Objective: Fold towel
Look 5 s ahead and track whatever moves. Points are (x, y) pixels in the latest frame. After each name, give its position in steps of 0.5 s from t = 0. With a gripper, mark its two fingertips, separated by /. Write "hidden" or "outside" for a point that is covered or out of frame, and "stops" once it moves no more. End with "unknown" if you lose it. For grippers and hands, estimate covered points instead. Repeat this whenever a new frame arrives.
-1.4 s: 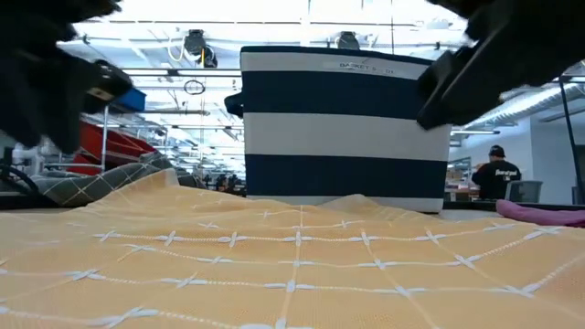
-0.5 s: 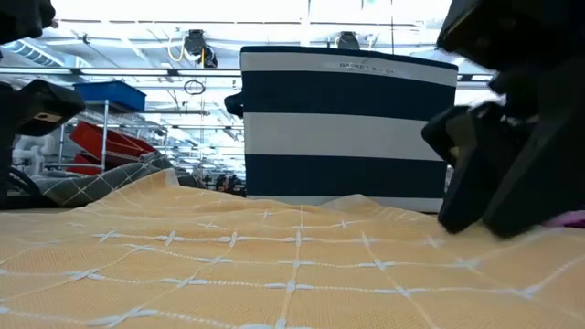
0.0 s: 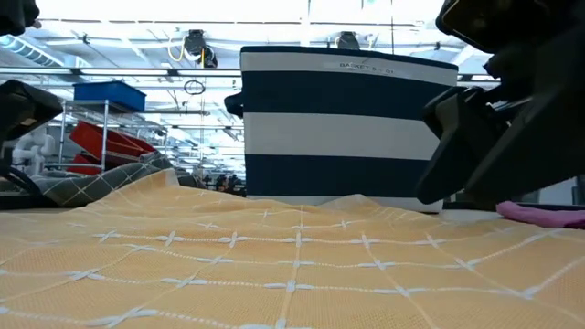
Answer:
yellow checked towel: (292, 254) (292, 253) (292, 252) (292, 234) (292, 190) (292, 115) (303, 110) (309, 110) (313, 110) (310, 122) (297, 154)
robot's left gripper: outside outside outside outside (40, 101)/(39, 101) outside outside outside outside outside (150, 85)/(150, 85)
robot's right gripper: (469, 196)/(421, 197) (493, 255)/(440, 243) (465, 277)/(439, 265) (471, 239)/(470, 239) (441, 90)/(441, 90) outside outside outside outside outside (460, 45)/(460, 45)

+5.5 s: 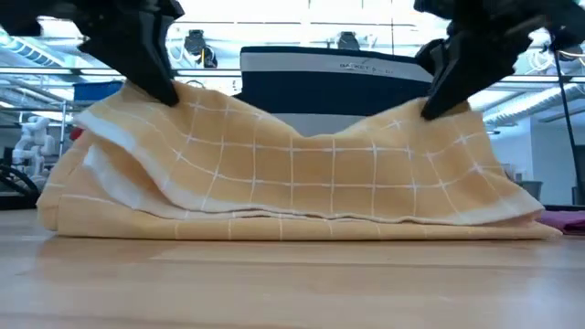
yellow checked towel: (291, 179) (294, 217) (294, 217) (294, 217) (294, 218) (293, 218) (293, 219) (291, 219) (282, 219) (261, 216) (242, 203)
robot's left gripper: (176, 103)/(173, 105) (190, 111)/(181, 118) (159, 121)/(134, 126) (151, 161)/(124, 171) (148, 167)/(121, 179) (130, 192)/(100, 203) (106, 211)/(73, 223) (106, 158)/(66, 158) (169, 141)/(148, 141) (245, 113)/(231, 111) (300, 97)/(289, 83)
robot's right gripper: (424, 118)/(423, 118) (433, 137)/(426, 130) (476, 121)/(454, 122) (499, 181)/(479, 178) (481, 208)/(467, 201) (486, 208)/(474, 202) (529, 209)/(509, 204) (540, 199)/(477, 182) (533, 250)/(482, 224) (465, 210)/(462, 209) (386, 151)/(385, 151)

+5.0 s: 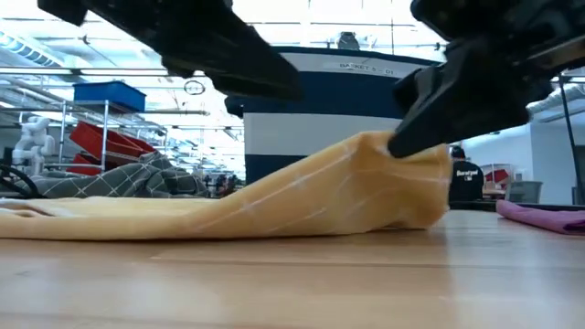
yellow checked towel: (242, 203) (210, 210) (206, 206) (217, 190) (219, 187) (223, 187) (226, 184) (230, 179) (240, 166) (207, 197) (174, 228)
robot's left gripper: (300, 97)/(289, 83) (346, 156)/(344, 155) (334, 165)/(336, 176) (319, 178)/(318, 189) (309, 186)/(309, 186) (298, 194)/(297, 194) (298, 192)/(298, 192) (304, 185)/(303, 186) (315, 145)/(314, 145) (331, 89)/(330, 90) (169, 171)/(165, 172)
robot's right gripper: (386, 151)/(385, 151) (357, 192)/(357, 192) (336, 167)/(335, 167) (328, 135)/(327, 135) (409, 147)/(367, 148) (443, 224)/(399, 191) (427, 233)/(387, 197) (399, 240)/(380, 219) (440, 186)/(440, 186) (582, 2)/(582, 2) outside

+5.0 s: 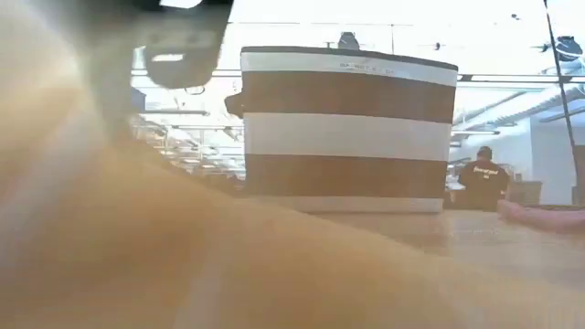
yellow checked towel: (174, 228) (216, 193) (247, 178) (254, 173) (262, 167) (275, 155) (285, 184) (296, 206) (311, 114) (306, 119) (277, 124)
robot's left gripper: (169, 171)/(165, 172) (121, 193)/(117, 195) (172, 163)/(168, 165) (168, 155)/(164, 157) (187, 145)/(184, 146) (204, 141)/(202, 143) (189, 155)/(187, 156) (222, 155)/(220, 156) (302, 31)/(302, 30) (309, 35)/(309, 34) (276, 57)/(276, 57)
robot's right gripper: outside outside (354, 50)/(354, 50) (276, 103)/(276, 103) (225, 151)/(225, 151) (210, 190)/(210, 190) (241, 245)/(241, 245) (298, 234)/(298, 234) (314, 249)/(314, 249) (323, 262)/(323, 262) (311, 190)/(311, 190)

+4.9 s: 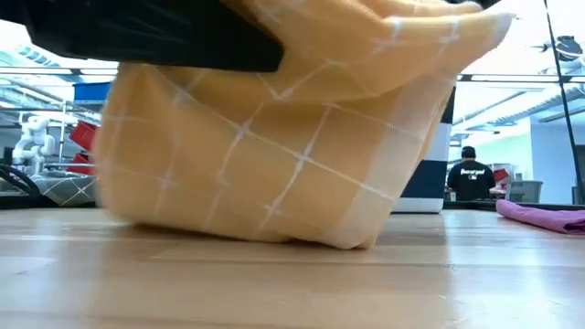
yellow checked towel: (279, 123) (270, 128) (270, 130) (315, 133) (306, 160) (302, 179) (306, 183) (315, 192) (315, 196) (315, 187) (319, 186)
robot's left gripper: (277, 57)/(277, 57) (274, 71)/(273, 71) (274, 76)/(274, 76) (260, 102)/(251, 104) (214, 117)/(173, 127) (186, 127)/(127, 145) (188, 105)/(120, 124) (232, 92)/(172, 103) (177, 104)/(174, 104) (168, 41)/(168, 41) (236, 58)/(236, 58)
robot's right gripper: (317, 195)/(317, 195) (254, 163)/(254, 163) (214, 205)/(214, 205) (234, 231)/(234, 231) (262, 250)/(262, 250) (284, 245)/(284, 245) (286, 245)/(286, 245) (286, 245)/(286, 245) (286, 243)/(286, 243) (319, 175)/(313, 175) (471, 127)/(403, 138)

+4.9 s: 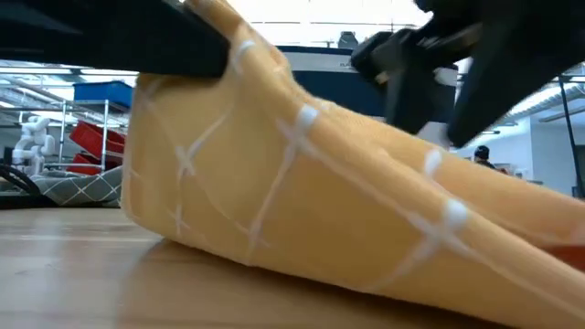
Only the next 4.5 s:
yellow checked towel: (315, 187) (333, 182) (351, 178) (366, 174) (367, 174) (373, 175) (376, 176) (373, 178) (368, 176) (362, 174)
robot's left gripper: (223, 55)/(223, 55) (267, 70)/(267, 70) (287, 83)/(287, 83) (302, 95)/(302, 95) (304, 96)/(304, 96) (304, 97)/(304, 97) (314, 94)/(314, 94) (308, 93)/(308, 93) (305, 89)/(305, 89) (287, 69)/(287, 69)
robot's right gripper: (439, 145)/(386, 152) (531, 91)/(430, 118) (530, 105)/(443, 132) (398, 90)/(389, 106) (320, 20)/(329, 53) (302, 82)/(316, 103) (308, 135)/(322, 151) (403, 162)/(396, 168) (455, 193)/(440, 192) (537, 108)/(529, 110)

